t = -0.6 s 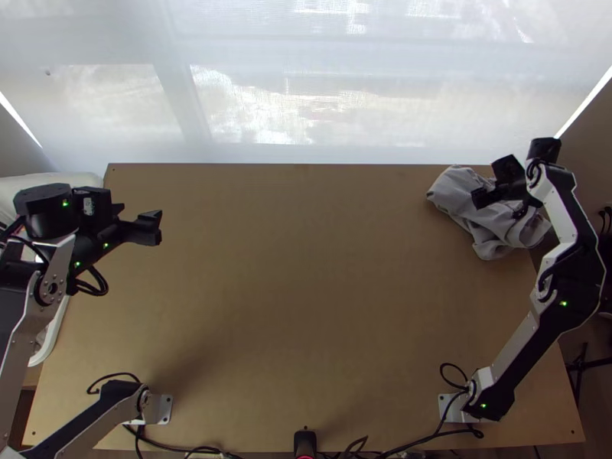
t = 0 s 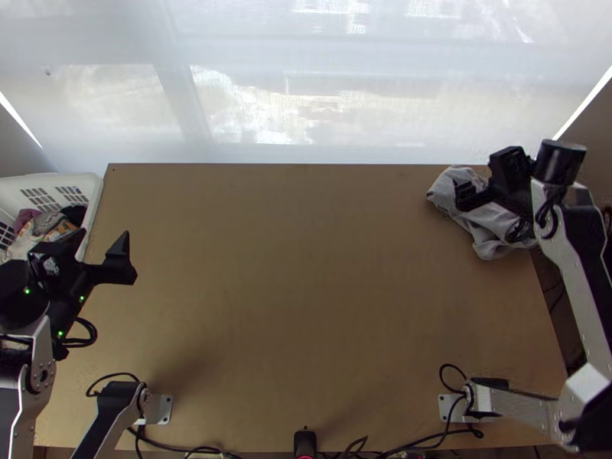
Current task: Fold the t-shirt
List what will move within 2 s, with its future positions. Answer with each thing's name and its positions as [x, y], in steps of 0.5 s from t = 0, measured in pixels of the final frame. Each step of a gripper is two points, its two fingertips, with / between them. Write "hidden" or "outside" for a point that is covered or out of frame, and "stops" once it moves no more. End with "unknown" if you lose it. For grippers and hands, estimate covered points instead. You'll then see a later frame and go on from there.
robot's left gripper: [87, 231]/[133, 235] [97, 266]/[140, 270] [112, 280]/[151, 282] [116, 283]/[155, 286] [117, 283]/[155, 286]
robot's right gripper: [449, 180]/[487, 163] [432, 259]/[470, 239] [419, 295]/[454, 271] [415, 310]/[445, 286] [428, 307]/[461, 286]

